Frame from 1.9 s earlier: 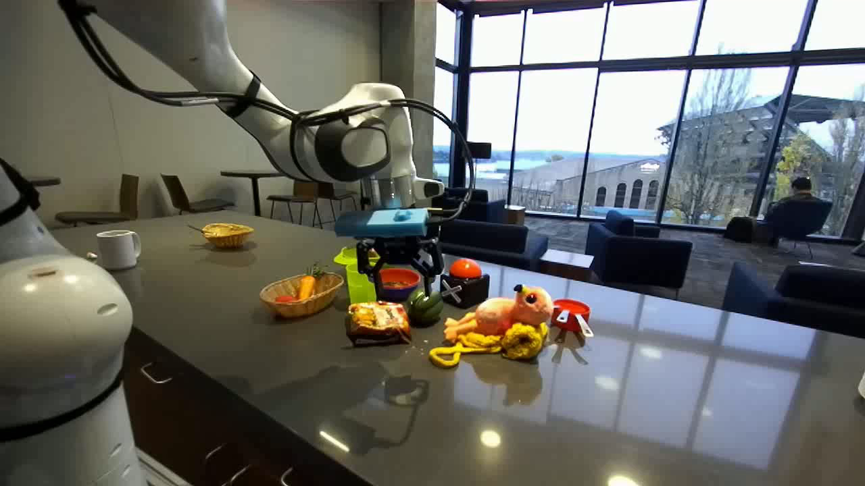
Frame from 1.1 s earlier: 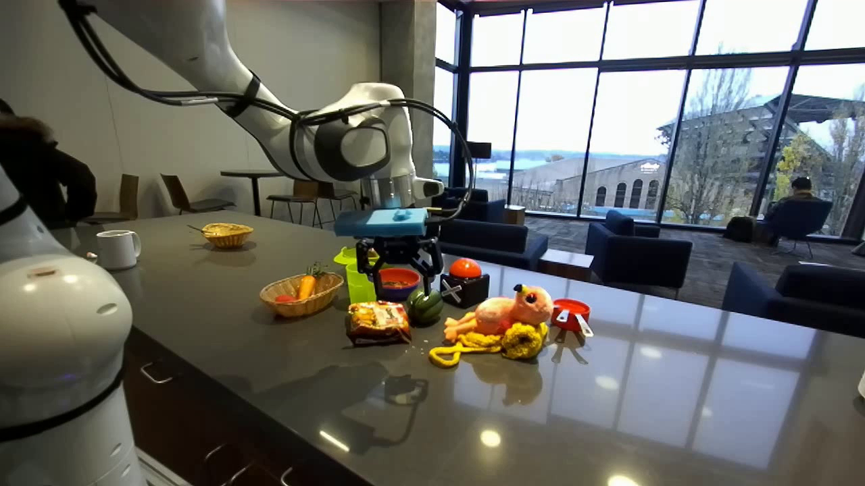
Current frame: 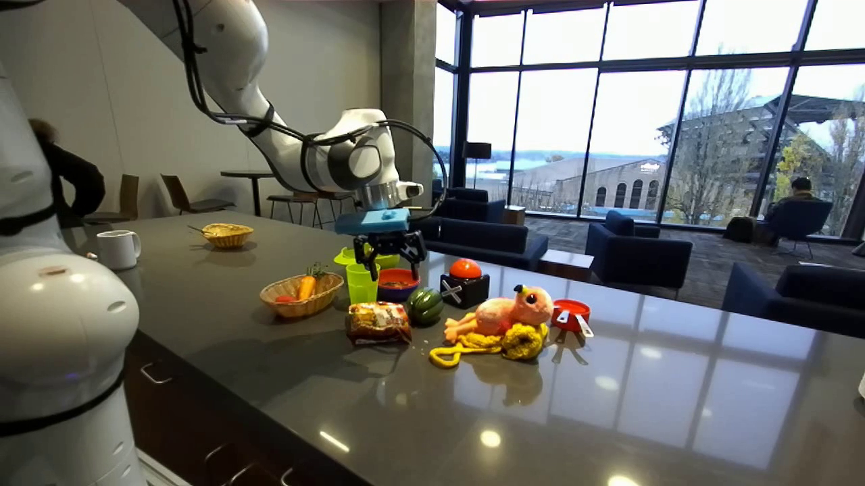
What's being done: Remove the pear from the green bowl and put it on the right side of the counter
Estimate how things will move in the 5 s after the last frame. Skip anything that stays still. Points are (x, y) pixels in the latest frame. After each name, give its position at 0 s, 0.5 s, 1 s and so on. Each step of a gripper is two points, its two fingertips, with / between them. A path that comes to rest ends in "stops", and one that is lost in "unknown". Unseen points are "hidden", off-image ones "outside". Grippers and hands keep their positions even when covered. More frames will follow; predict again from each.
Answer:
gripper: (414, 279)/(377, 280) (409, 264)/(374, 267) (408, 247)/(376, 249) (415, 242)/(386, 245) (406, 239)/(378, 240) (400, 239)/(372, 238) (391, 244)/(364, 239) (386, 250)/(360, 244) (385, 250)/(358, 243) (384, 253)/(357, 247) (375, 254)/(361, 251)

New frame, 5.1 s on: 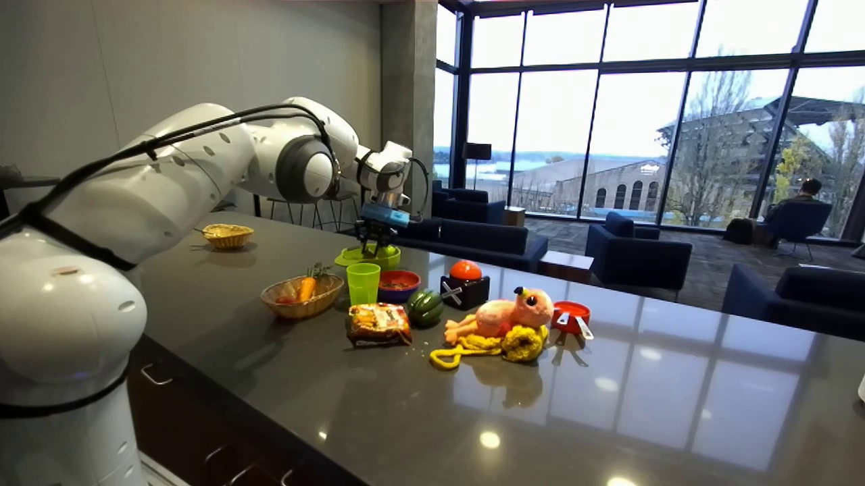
yellow-brown pear: (370, 261) (370, 261) (370, 261) (370, 261) (370, 261) (372, 261) (372, 261) (372, 261) (372, 261) (375, 256) (384, 243)
gripper: (373, 254)/(362, 251) (372, 252)/(364, 250) (375, 243)/(368, 242) (384, 229)/(377, 228) (389, 228)/(373, 226) (383, 233)/(356, 228) (380, 240)/(354, 235) (373, 244)/(361, 242) (368, 243)/(366, 243) (372, 239)/(370, 239) (382, 225)/(380, 225)

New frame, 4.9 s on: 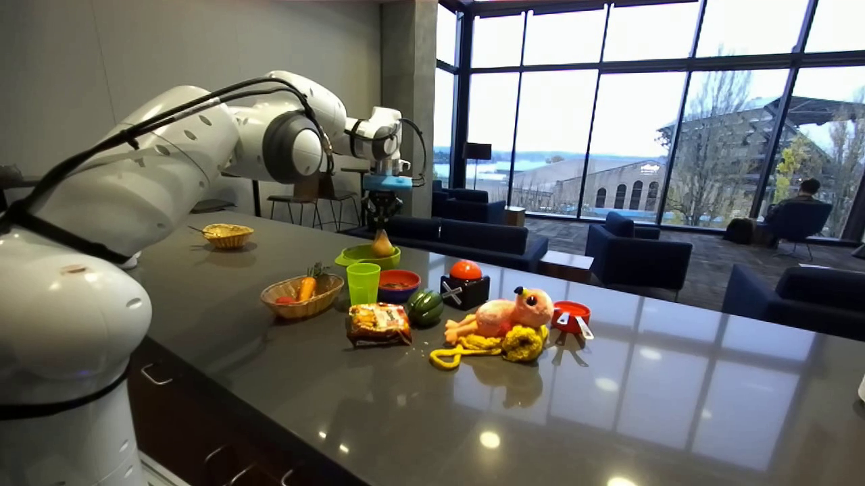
yellow-brown pear: (383, 244) (397, 233) (412, 232) (423, 236) (438, 237) (453, 236) (464, 237) (465, 242) (455, 251) (443, 263) (427, 274)
gripper: (380, 227)/(378, 227) (396, 213)/(394, 213) (411, 210)/(409, 210) (421, 214)/(419, 214) (436, 215)/(434, 215) (452, 213)/(451, 213) (463, 213)/(461, 213) (464, 218)/(462, 218) (455, 228)/(454, 228) (442, 239)/(440, 239) (425, 250)/(424, 249)

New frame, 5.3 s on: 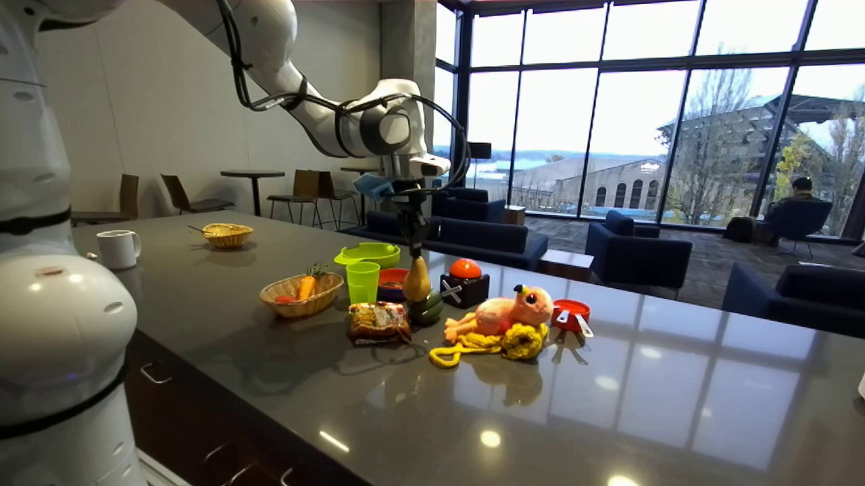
yellow-brown pear: (416, 282) (413, 294) (412, 299) (421, 305) (429, 318) (443, 330) (463, 335) (476, 343) stops
gripper: (416, 257)/(415, 256) (411, 268)/(410, 267) (410, 272)/(409, 271) (418, 274)/(418, 273) (429, 290)/(429, 288) (442, 298)/(442, 296) (460, 305)/(460, 304) (475, 314)/(475, 312) (481, 316)/(481, 314) (485, 323)/(483, 309) (480, 311)/(476, 291)

